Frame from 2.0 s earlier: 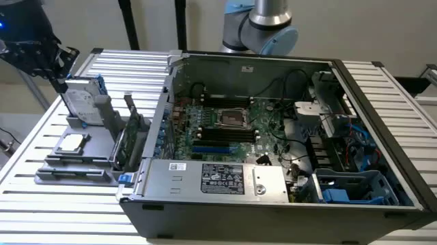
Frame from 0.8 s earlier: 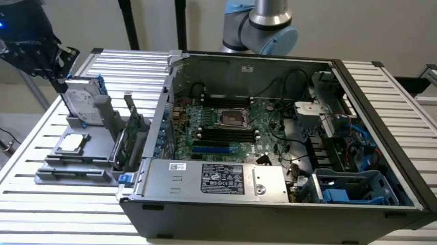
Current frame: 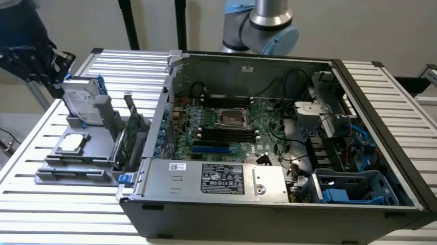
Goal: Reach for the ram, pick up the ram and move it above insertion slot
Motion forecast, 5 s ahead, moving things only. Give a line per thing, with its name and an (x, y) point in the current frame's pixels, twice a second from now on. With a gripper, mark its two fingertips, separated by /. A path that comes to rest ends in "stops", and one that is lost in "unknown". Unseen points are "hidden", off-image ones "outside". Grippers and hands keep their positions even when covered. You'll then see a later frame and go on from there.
gripper: (59, 95)/(59, 95) (55, 103)/(54, 103) (54, 111)/(53, 111) (54, 118)/(54, 118) (54, 125)/(54, 125) (54, 130)/(54, 130) stops

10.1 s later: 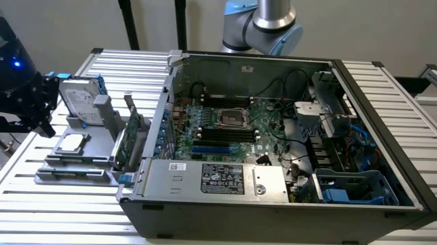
gripper: (50, 135)/(50, 135) (51, 135)/(51, 136) (51, 135)/(51, 136) (54, 132)/(48, 139) (56, 132)/(48, 144) (58, 135)/(50, 147) (60, 138)/(52, 150) (62, 141)/(54, 153) (63, 144)/(56, 156) (65, 147)/(57, 158) (66, 150)/(59, 161)

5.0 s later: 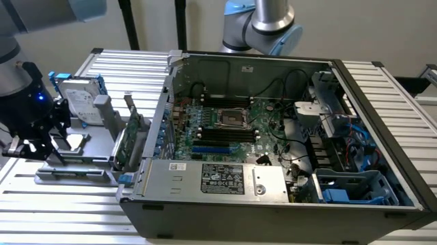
gripper: (66, 150)/(59, 161) (67, 152)/(60, 164) (69, 155)/(62, 166) (70, 157)/(63, 169) (72, 160)/(65, 171) (72, 163)/(66, 174) (73, 165)/(67, 176) (73, 166)/(68, 178) stops

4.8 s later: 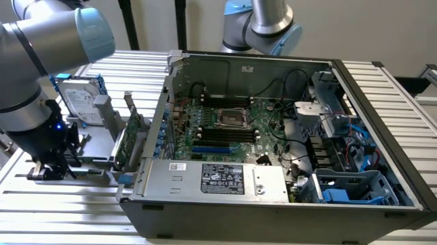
green RAM stick: (71, 174) (71, 174) (71, 173) (71, 173) (71, 173) (71, 173) (70, 171) (68, 169) (64, 164) (61, 159) (58, 154)
gripper: (75, 168)/(70, 179) (76, 167)/(71, 179) (76, 168)/(71, 179) (75, 170)/(72, 177) (74, 172)/(73, 175) (74, 173)/(73, 174) (74, 172)/(73, 174) (72, 170)/(71, 172) (70, 167)/(69, 168) (65, 161)/(65, 162) (62, 154)/(61, 156)

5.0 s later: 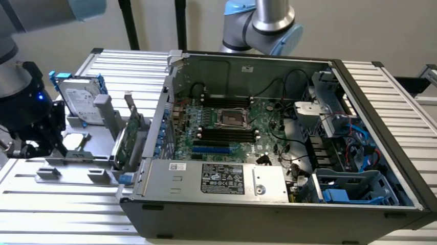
green RAM stick: (58, 154) (58, 148) (59, 140) (60, 132) (61, 124) (65, 115) (75, 109) (87, 105) (100, 103) (115, 102) (124, 101)
gripper: (62, 154)/(61, 156) (62, 148)/(61, 149) (63, 140)/(62, 142) (65, 132)/(65, 133) (68, 123)/(67, 125) (74, 114)/(73, 116) (85, 107)/(85, 109) (99, 103)/(98, 105) (114, 101)/(113, 103) (129, 100)/(128, 102) (144, 101)/(143, 102)

